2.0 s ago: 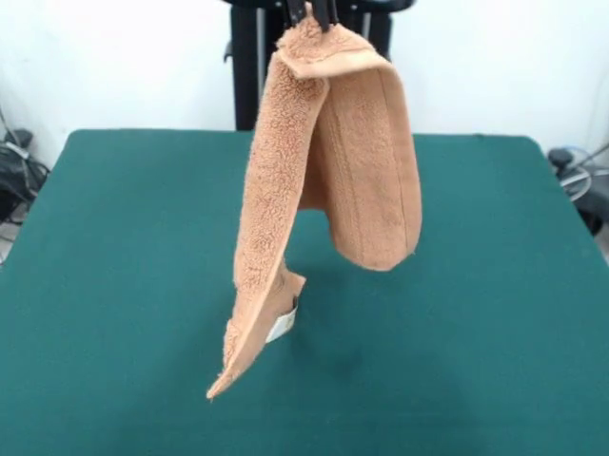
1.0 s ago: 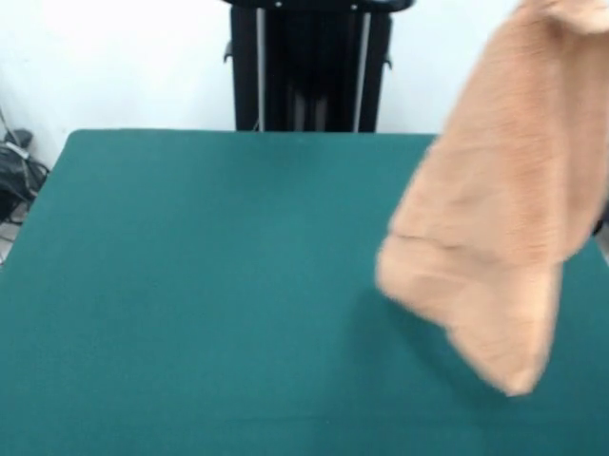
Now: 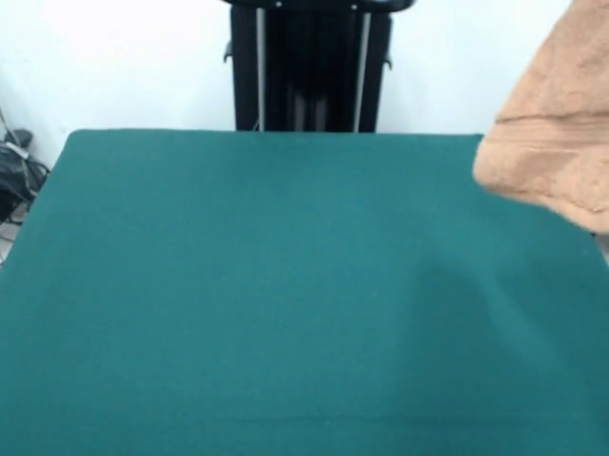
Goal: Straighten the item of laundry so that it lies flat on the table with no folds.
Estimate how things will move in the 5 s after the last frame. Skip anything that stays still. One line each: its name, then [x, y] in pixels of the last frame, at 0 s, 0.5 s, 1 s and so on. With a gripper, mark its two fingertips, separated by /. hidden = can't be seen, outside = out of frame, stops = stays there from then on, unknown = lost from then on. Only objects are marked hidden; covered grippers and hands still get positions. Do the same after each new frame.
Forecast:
peach towel: [558, 133] [567, 214] [563, 223] [560, 210] [560, 201] [563, 205] [564, 195] [532, 171] [504, 157] [468, 158] [428, 187]
gripper: outside outside outside outside outside outside outside outside outside [469, 14]/[469, 14] [436, 52]/[436, 52]

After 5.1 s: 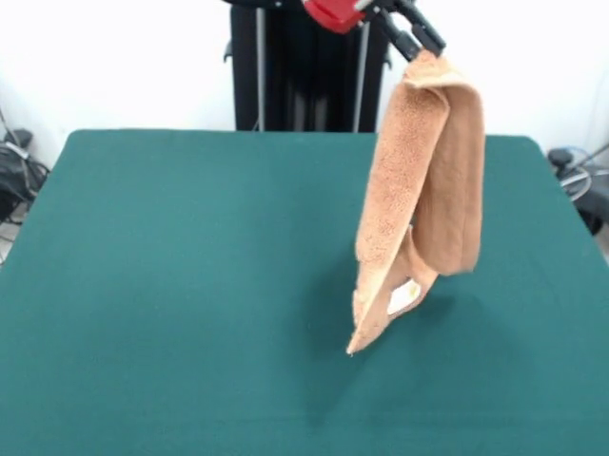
peach towel: [420, 194] [427, 175] [427, 186] [417, 205] [398, 218] [383, 224] [365, 240] [355, 247] [349, 249] [342, 256] [337, 242]
gripper: [436, 56]/[436, 56] [454, 49]/[454, 49] [462, 47]/[462, 47] [447, 63]/[447, 63] [418, 85]/[418, 85] [395, 100]/[395, 100] [368, 120]/[368, 120] [342, 136]/[342, 136] [325, 159]/[325, 159] [297, 167]/[297, 167] [259, 158]/[259, 158]

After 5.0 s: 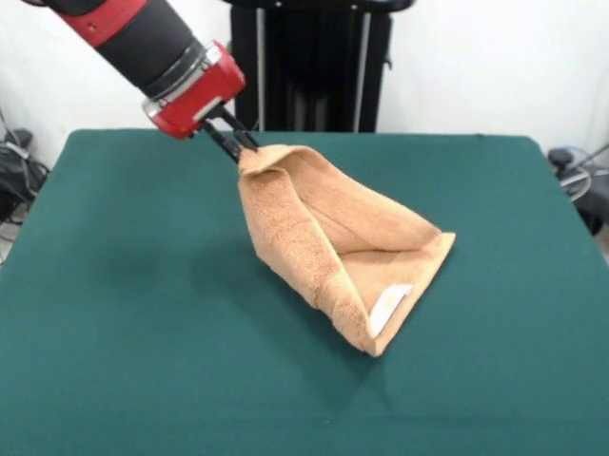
peach towel: [337, 242] [327, 235] [327, 246] [326, 246] [326, 246] [322, 249] [322, 265] stops
gripper: [257, 158]/[257, 158] [239, 155]/[239, 155] [249, 168]/[249, 168] [271, 160]/[248, 183] [275, 155]/[254, 179] [255, 146]/[236, 173] [224, 134]/[200, 161] [205, 88]/[174, 114] [207, 76]/[170, 96] [281, 160]/[242, 169] [311, 179]/[273, 186]

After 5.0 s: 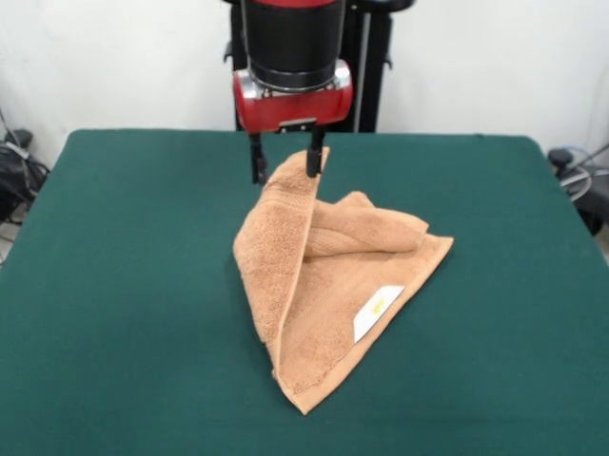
gripper: [311, 179]/[273, 186] [282, 182]/[244, 188] [284, 193]/[248, 200] [314, 197]/[280, 205] [317, 191]/[282, 200] [305, 199]/[271, 206] [305, 219]/[272, 226] [308, 222]/[276, 230] [316, 223]/[283, 231] [309, 225]/[299, 227] [309, 223]/[309, 223]

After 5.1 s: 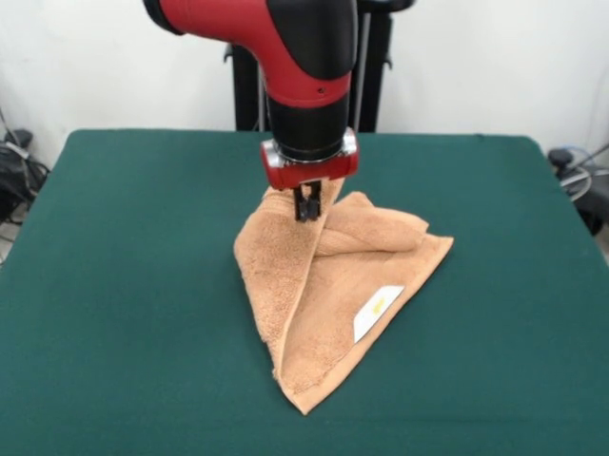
gripper: [312, 222]/[312, 222] [324, 214]/[324, 214] [366, 173]/[366, 173] [358, 187]/[358, 187] [335, 199]/[335, 199] [366, 173]/[366, 173] [374, 155]/[374, 155] [378, 148]/[378, 148] [384, 140]/[384, 140] [382, 141]/[377, 142] [390, 139]/[356, 144]

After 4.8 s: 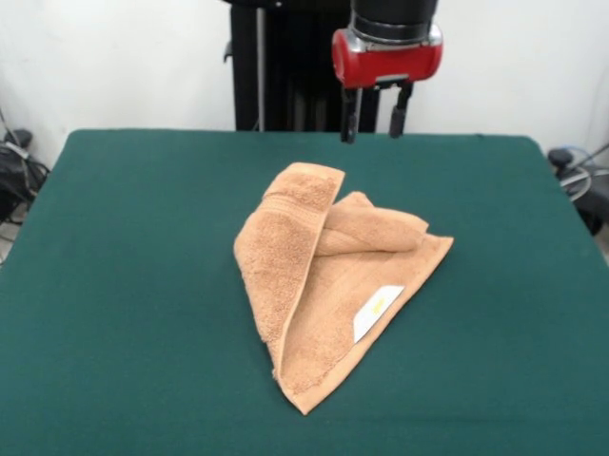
gripper: [393, 139]/[360, 144] [373, 144]/[339, 149] [346, 164]/[314, 169] [350, 172]/[319, 178] [351, 174]/[320, 180] [351, 175]/[320, 181] [353, 176]/[323, 182] [359, 185]/[329, 191] [361, 193]/[332, 199] [355, 191]/[325, 197] [333, 174]/[304, 179]

